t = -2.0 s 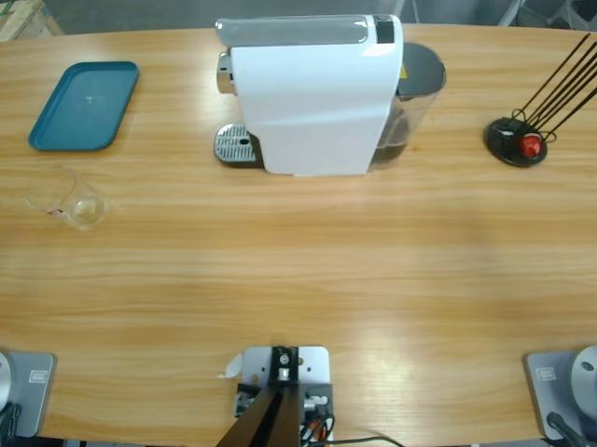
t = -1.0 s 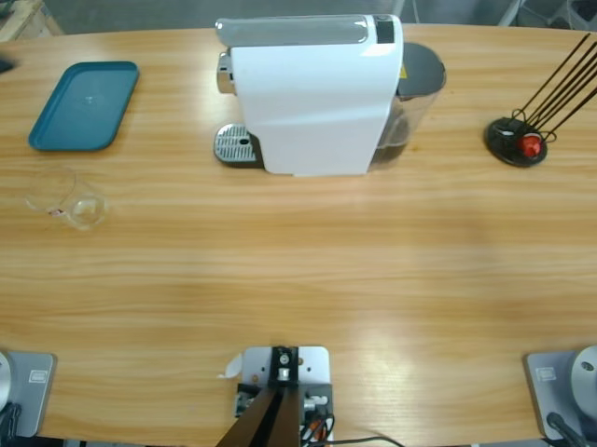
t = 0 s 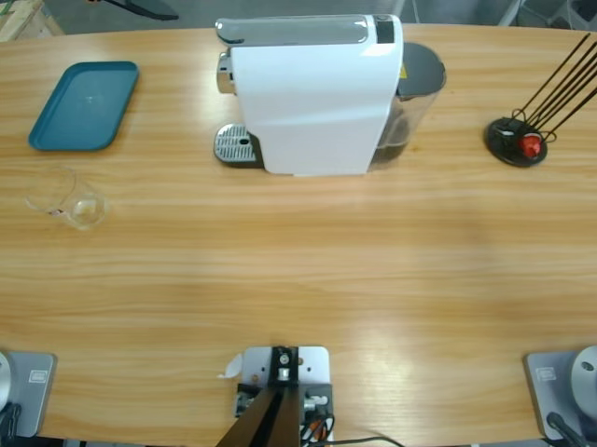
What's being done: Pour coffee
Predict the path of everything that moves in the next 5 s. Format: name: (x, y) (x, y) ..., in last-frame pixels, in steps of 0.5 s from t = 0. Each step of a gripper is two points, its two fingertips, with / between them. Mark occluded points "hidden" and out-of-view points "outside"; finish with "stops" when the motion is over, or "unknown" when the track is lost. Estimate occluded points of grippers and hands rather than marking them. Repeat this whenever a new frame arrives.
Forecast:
silver coffee machine lid: (292, 31) (292, 31) (292, 31) (292, 31) (292, 31) (297, 30) (320, 24) (343, 18) (361, 13) stops
left gripper: (178, 18)/(187, 0) (191, 36)/(205, 0) (197, 43)/(218, 0) (209, 40)/(234, 5) (224, 33)/(235, 17) (211, 40)/(216, 26) (149, 97)/(139, 66) (86, 153)/(62, 107) (34, 198)/(0, 138) (38, 197)/(1, 134) (44, 197)/(2, 129)

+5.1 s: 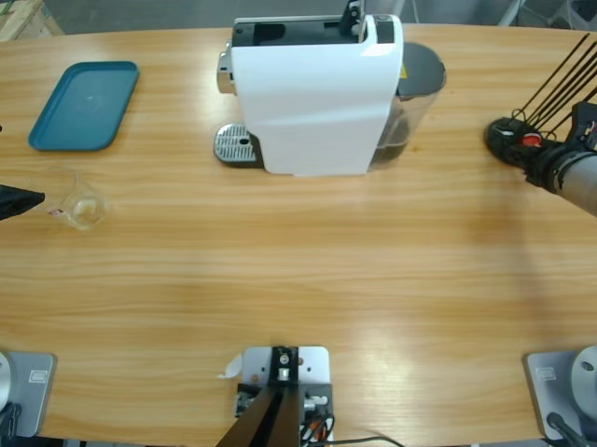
red coffee capsule: (531, 145) (529, 143) (529, 141) (542, 129) (565, 109) (582, 88) (594, 65) hidden hidden (443, 42) (308, 18)
left gripper: (45, 197)/(2, 129) (45, 196)/(2, 129) (45, 196)/(2, 129) (47, 200)/(4, 133) (50, 207)/(9, 140) (52, 211)/(11, 145) (54, 214)/(12, 148) (56, 219)/(15, 153) (56, 224)/(17, 157) (45, 232)/(9, 163) (40, 235)/(5, 161)
right gripper: (511, 151)/(526, 131) (515, 149)/(527, 135) (517, 147)/(527, 136) (531, 136)/(540, 125) (553, 118)/(563, 106) (571, 98)/(580, 86) (592, 75)/(595, 62) outside outside (438, 69)/(461, 32) (310, 42)/(325, 8)

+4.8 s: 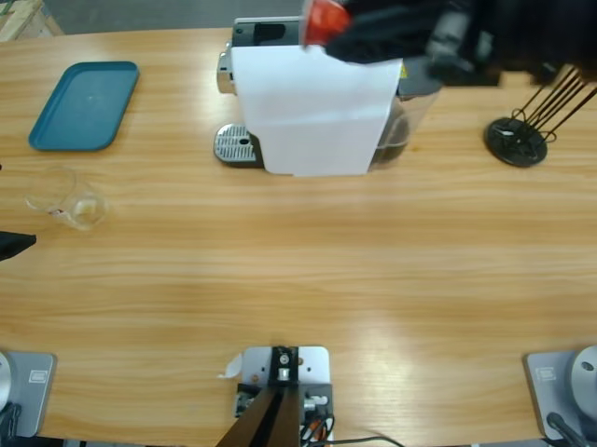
red coffee capsule: (323, 21) (287, 14) (250, 7) (233, 18) (248, 22) (259, 26) hidden hidden hidden hidden hidden
left gripper: (36, 238)/(2, 168) (45, 230)/(9, 151) (53, 221)/(16, 135) (55, 233)/(20, 147) (47, 241)/(12, 153) (45, 242)/(10, 155) (45, 242)/(10, 155) (43, 241)/(9, 154) (36, 241)/(2, 153) stops
right gripper: (324, 48)/(340, 9) (289, 33)/(301, 5) (255, 17)/(262, 1) (234, 37)/(247, 10) (249, 43)/(263, 13) (259, 42)/(270, 18) (237, 56)/(265, 6) (251, 103)/(262, 77) (368, 112)/(371, 95) outside outside

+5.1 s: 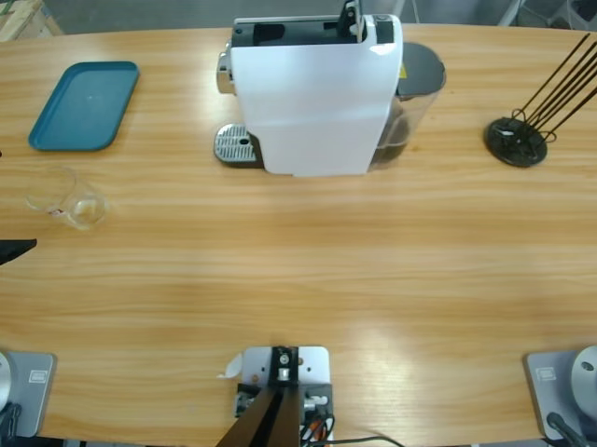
silver coffee machine lid: (357, 13) (343, 11) (295, 14) (289, 20) (290, 24) (291, 30) stops
left gripper: (37, 242)/(2, 154) (36, 235)/(0, 149) (37, 236)/(0, 151) (38, 237)/(0, 154) (41, 241)/(2, 159) (41, 241)/(3, 160) (40, 228)/(1, 160) (25, 222)/(0, 169) (46, 223)/(9, 179) (57, 212)/(7, 177) (65, 203)/(14, 173)
right gripper: outside outside outside outside outside outside outside (394, 179)/(437, 123) (404, 199)/(445, 143) (404, 195)/(444, 143) (400, 180)/(441, 134)

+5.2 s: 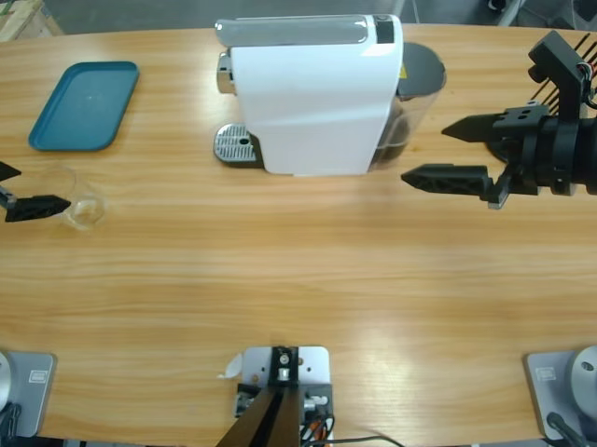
clear glass cup: (67, 198) (67, 198) (67, 198) (68, 199) (74, 199) (80, 200) (118, 151) (158, 118) (185, 122) (198, 119) (209, 116)
left gripper: (72, 203)/(21, 173) (83, 205)/(35, 177) (88, 201)/(40, 173) (89, 207)/(44, 178) (93, 211)/(55, 179) (97, 214)/(65, 180) (128, 167)/(101, 131) (165, 136)/(148, 94) (189, 139)/(181, 96) (202, 135)/(195, 93) (213, 133)/(207, 91)
right gripper: (400, 177)/(441, 132) (395, 167)/(435, 126) (395, 165)/(435, 124) (394, 160)/(435, 121) (394, 159)/(434, 120) (394, 157)/(433, 119) (393, 159)/(432, 120) (391, 160)/(430, 123) (389, 163)/(427, 127) stops

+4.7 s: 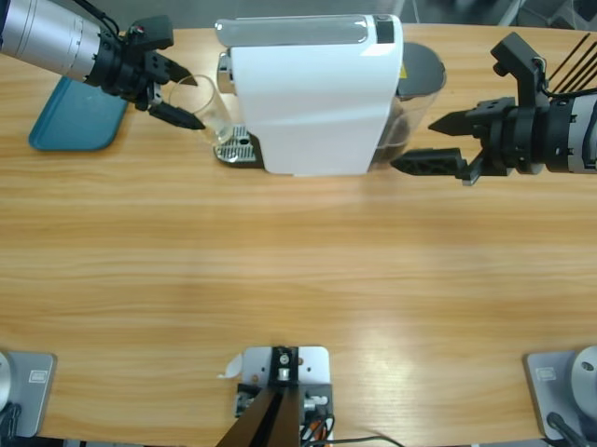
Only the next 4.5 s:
clear glass cup: (201, 111) (215, 120) (218, 115) (221, 117) (222, 121) (222, 122) stops
left gripper: (206, 128)/(199, 85) (217, 137)/(212, 95) (221, 132)/(215, 90) (225, 133)/(219, 91) (227, 136)/(222, 94) (229, 142)/(225, 89) (223, 148)/(217, 100) (193, 137)/(179, 88) (150, 142)/(118, 105) (123, 166)/(78, 137)
right gripper: (390, 163)/(428, 128) (390, 163)/(428, 128) (390, 163)/(428, 128) (390, 163)/(428, 128) (390, 163)/(428, 128) (390, 163)/(428, 128) (390, 163)/(428, 128) (393, 160)/(431, 124) (439, 83)/(475, 44) outside

